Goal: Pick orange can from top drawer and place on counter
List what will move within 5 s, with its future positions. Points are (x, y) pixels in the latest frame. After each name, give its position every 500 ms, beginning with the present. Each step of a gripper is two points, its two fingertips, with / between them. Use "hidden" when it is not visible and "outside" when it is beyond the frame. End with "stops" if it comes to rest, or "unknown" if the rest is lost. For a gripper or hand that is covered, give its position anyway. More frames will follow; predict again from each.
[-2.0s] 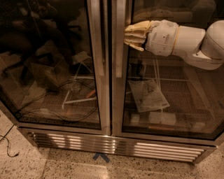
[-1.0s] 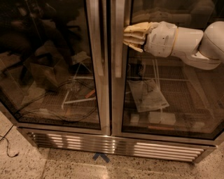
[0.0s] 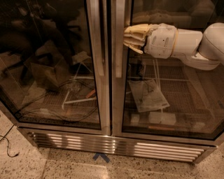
glass fridge door with steel frame: (168, 71) (168, 70) (168, 69) (167, 66) (166, 64) (166, 64) (166, 64) (166, 61) stops
robot gripper with yellow fingers: (120, 33)/(120, 38) (120, 33)/(120, 37) (120, 33)/(120, 37) (121, 32)/(121, 37) (121, 31)/(121, 36) (123, 31)/(123, 35) (127, 29)/(126, 34) (135, 29)/(135, 32) (135, 29)/(135, 33) (136, 25)/(134, 36) (139, 15)/(132, 48)

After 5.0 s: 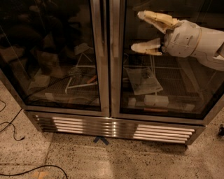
robot gripper with yellow fingers: (139, 15)/(132, 48) (150, 4)/(136, 55) (148, 0)/(133, 54) (139, 0)/(127, 47) (130, 0)/(121, 41) (127, 0)/(118, 28) (130, 0)/(121, 23) (132, 0)/(123, 22) (129, 0)/(120, 22) (127, 0)/(118, 23) (127, 0)/(118, 22)

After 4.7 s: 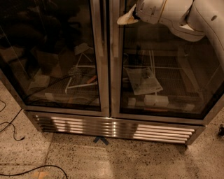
robot gripper with yellow fingers: (127, 0)/(118, 23) (127, 0)/(118, 22) (131, 0)/(122, 22) (131, 0)/(123, 23) (128, 0)/(122, 24) (124, 0)/(119, 26) (121, 0)/(118, 27) (120, 0)/(118, 27) (120, 0)/(118, 28) (114, 1)/(118, 28) (109, 3)/(117, 25)

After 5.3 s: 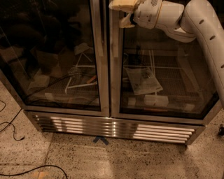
robot gripper with yellow fingers: (110, 6)/(117, 25) (110, 7)/(117, 25) (111, 7)/(117, 24) (111, 8)/(117, 24) (112, 8)/(117, 24) (112, 8)/(117, 24) (112, 9)/(117, 23) (112, 9)/(113, 12) (112, 9)/(113, 12) (113, 4)/(114, 6) (113, 0)/(115, 1)

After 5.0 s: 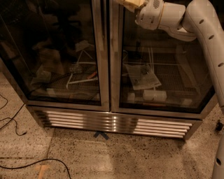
robot gripper with yellow fingers: (113, 0)/(115, 1) (121, 0)/(117, 29) (120, 0)/(115, 28) (120, 0)/(116, 28) (124, 0)/(119, 26) (130, 0)/(123, 25) (132, 0)/(124, 23) (127, 0)/(121, 20) (116, 0)/(111, 19) (112, 0)/(105, 20) (113, 0)/(105, 20)

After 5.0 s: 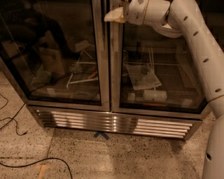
robot gripper with yellow fingers: (113, 0)/(105, 20) (115, 0)/(106, 19) (120, 0)/(110, 16) (126, 0)/(115, 16) (132, 0)/(121, 20) (131, 0)/(120, 20) (129, 0)/(119, 20) (125, 0)/(118, 20) (122, 0)/(117, 20) (118, 0)/(116, 20) (113, 0)/(115, 19)

